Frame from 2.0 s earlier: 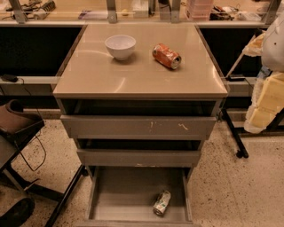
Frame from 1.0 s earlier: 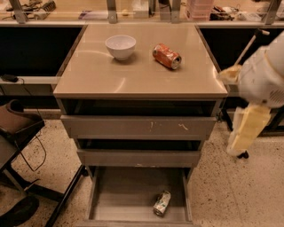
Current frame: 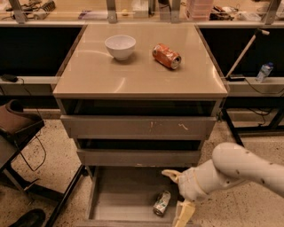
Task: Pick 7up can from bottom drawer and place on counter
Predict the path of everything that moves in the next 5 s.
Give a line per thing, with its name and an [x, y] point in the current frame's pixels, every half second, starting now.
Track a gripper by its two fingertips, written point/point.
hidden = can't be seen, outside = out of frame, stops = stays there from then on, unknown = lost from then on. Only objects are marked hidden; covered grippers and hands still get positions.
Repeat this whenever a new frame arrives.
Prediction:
robot gripper: [176, 225]/[162, 172] [169, 225]/[158, 186] [167, 221]/[165, 183] [167, 212]/[176, 171] [166, 208]/[181, 166] [161, 206]/[176, 167] [145, 200]/[164, 168] [138, 200]/[160, 174] [144, 201]/[167, 177] [149, 202]/[172, 179] [147, 208]/[170, 184]

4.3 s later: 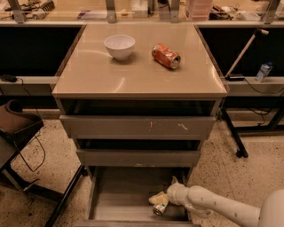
green and silver 7up can: [162, 203] [159, 204] [156, 205] [154, 206] [155, 206] [155, 206] [155, 206] [156, 207] [169, 205] [168, 205] [169, 193]
robot gripper: [150, 200]/[173, 177] [148, 206]/[171, 182] [146, 212]/[168, 188] [145, 214]/[165, 192] [146, 211]/[162, 194] [147, 208]/[159, 196] [148, 207]/[158, 197] [148, 207]/[159, 196] [161, 204]/[171, 196] [160, 205]/[170, 196] [162, 195]/[172, 184]

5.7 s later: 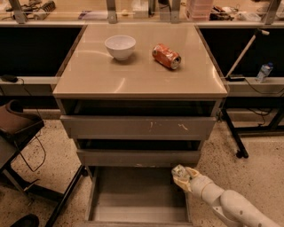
green and silver 7up can: [182, 176] [192, 171] [203, 166] [211, 166] [211, 167] [223, 118] [236, 70] [241, 29] [202, 30] [179, 50] [172, 56]
orange soda can: [167, 56] [167, 56] [167, 56] [167, 56] [167, 56] [167, 56] [167, 56] [167, 56] [167, 56] [166, 51] [166, 50]
robot gripper: [174, 178]/[186, 168] [184, 174]/[198, 164] [193, 169]/[209, 161] [199, 167]/[220, 161] [198, 168]/[220, 161] [209, 121]/[235, 112] [220, 74]/[249, 63] [221, 35]/[255, 23] [187, 36]/[214, 27] [166, 54]/[191, 47] [159, 59]/[184, 54]

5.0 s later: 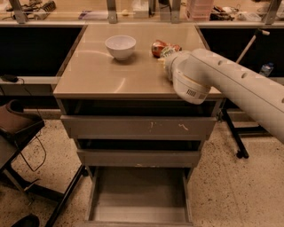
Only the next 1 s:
green and silver 7up can: [172, 56] [174, 58] [178, 63]
robot gripper: [159, 59]/[184, 54] [158, 61]/[187, 54] [152, 67]/[195, 52]

